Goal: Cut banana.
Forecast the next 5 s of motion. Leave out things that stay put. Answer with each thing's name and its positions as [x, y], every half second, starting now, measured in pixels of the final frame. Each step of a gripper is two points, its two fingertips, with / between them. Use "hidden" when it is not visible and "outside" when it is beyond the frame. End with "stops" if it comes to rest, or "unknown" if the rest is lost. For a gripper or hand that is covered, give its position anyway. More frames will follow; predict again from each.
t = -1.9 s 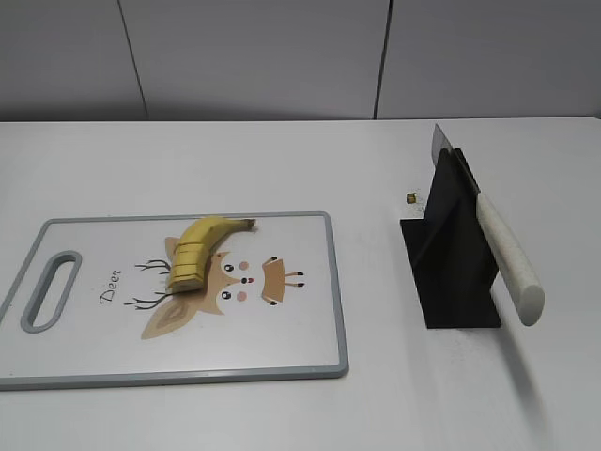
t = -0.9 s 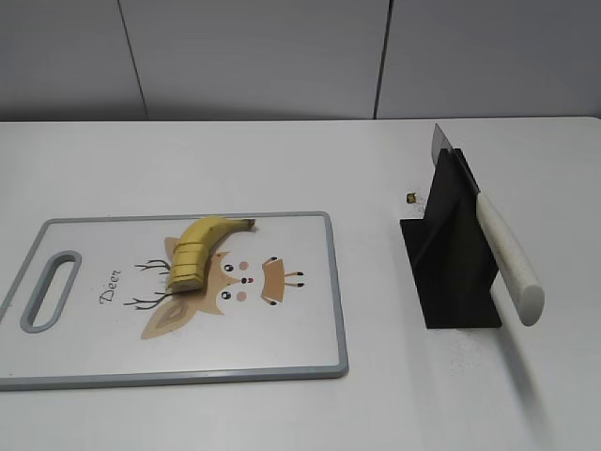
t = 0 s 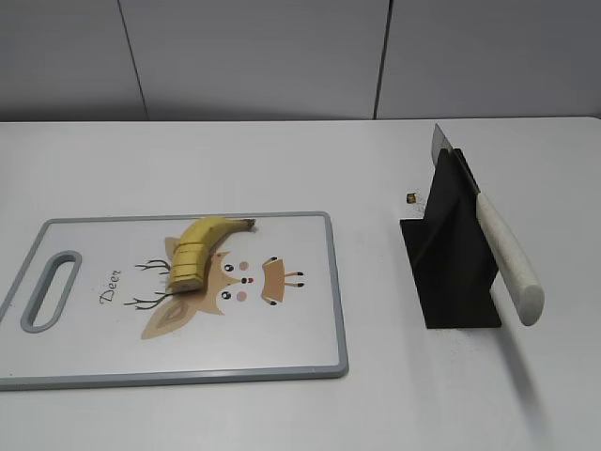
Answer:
white-handled knife: [489, 223] [489, 223] [489, 223] [489, 223] [489, 223] [491, 220] [497, 212] [499, 185] [518, 113] [535, 13] [477, 14]
robot's right gripper: outside outside outside [534, 239]/[599, 229] [484, 286]/[550, 282] [472, 295]/[520, 292] [489, 298]/[510, 298] [512, 255]/[532, 255] [557, 192]/[577, 192] [584, 92]/outside [539, 74]/[557, 70]

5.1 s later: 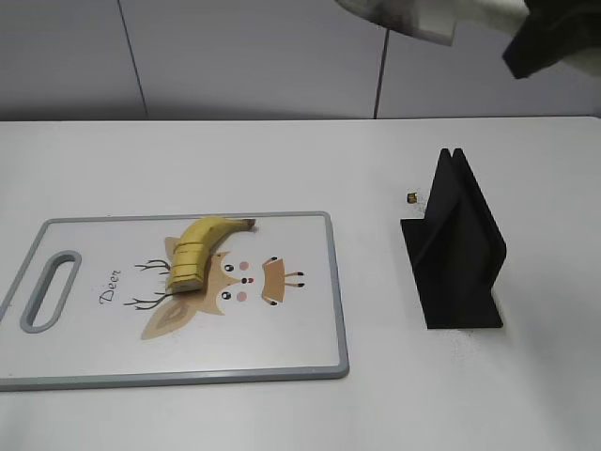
white-handled knife: [462, 15] [330, 62] [246, 125] [224, 136] [214, 135] [215, 147] [239, 192] [242, 210] [242, 214] [243, 225] [244, 237]
robot's left gripper: outside outside [44, 60]/[44, 118] [91, 120]/[85, 168] [112, 150]/[110, 175] [113, 164]/[113, 164] [138, 194]/[138, 194] [142, 226]/[142, 226] [145, 227]/[145, 227] [149, 235]/[149, 235] [154, 256]/[154, 256]
robot's right gripper: [515, 68]/[531, 62] [405, 99]/[411, 89] [339, 135]/[339, 124] [308, 145]/[308, 134] [300, 144]/[300, 133] [313, 166]/[314, 155] [324, 221]/[327, 210] [327, 238]/[330, 227] [326, 236]/[329, 224] [325, 235]/[328, 223] [324, 263]/[327, 252]

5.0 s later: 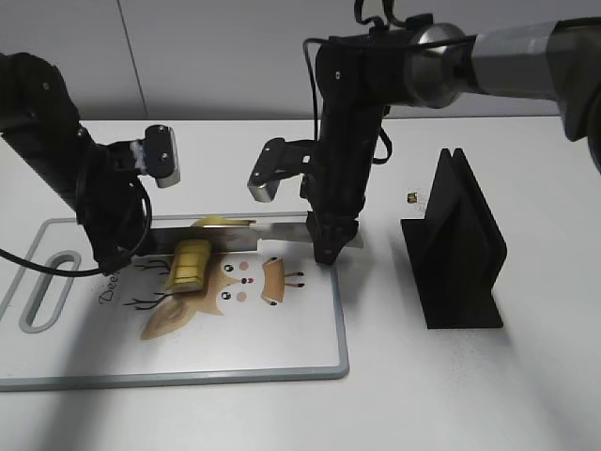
white-handled knife: [244, 237] [244, 236] [240, 210] [238, 175] [236, 137] [244, 97] [288, 45] [379, 77] [513, 59] [571, 80] [554, 140]
banana slice: [193, 248] [193, 247] [185, 224] [182, 190] [180, 152] [185, 111] [218, 55] [293, 69] [430, 35] [500, 46] [493, 103]
banana piece with stem: [215, 230] [215, 230] [203, 229] [203, 230] [208, 233] stops
robot's left gripper: [154, 256]/[154, 256] [154, 253]/[154, 253] [144, 225]/[144, 225] [134, 204]/[134, 204] [112, 151]/[112, 162] [67, 36]/[78, 110] outside outside outside stops
robot's right gripper: [324, 263]/[327, 252] [322, 266]/[325, 254] [322, 237]/[326, 225] [326, 210]/[329, 197] [336, 166]/[338, 152] [348, 131]/[350, 120] [358, 84]/[365, 73] [440, 159]/[452, 150] [557, 151]/[579, 150] outside [583, 237]/outside

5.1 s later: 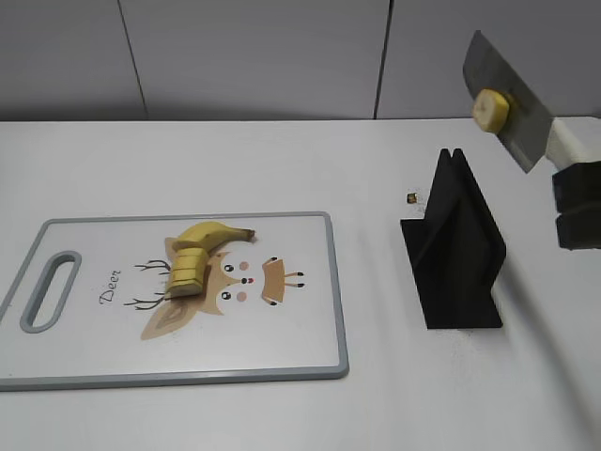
white-handled knife: [549, 148] [514, 181] [510, 207] [495, 223] [494, 227] [500, 245] stops
banana slice: [490, 110] [461, 142] [463, 158] [458, 154] [460, 153] [464, 163] stops
robot's right gripper: [572, 238]/[594, 239] [523, 250]/[544, 249] [519, 277]/[539, 277] [503, 304]/[522, 303] [501, 330]/[526, 330] [497, 292]/[563, 295] [565, 180]/outside outside outside stops

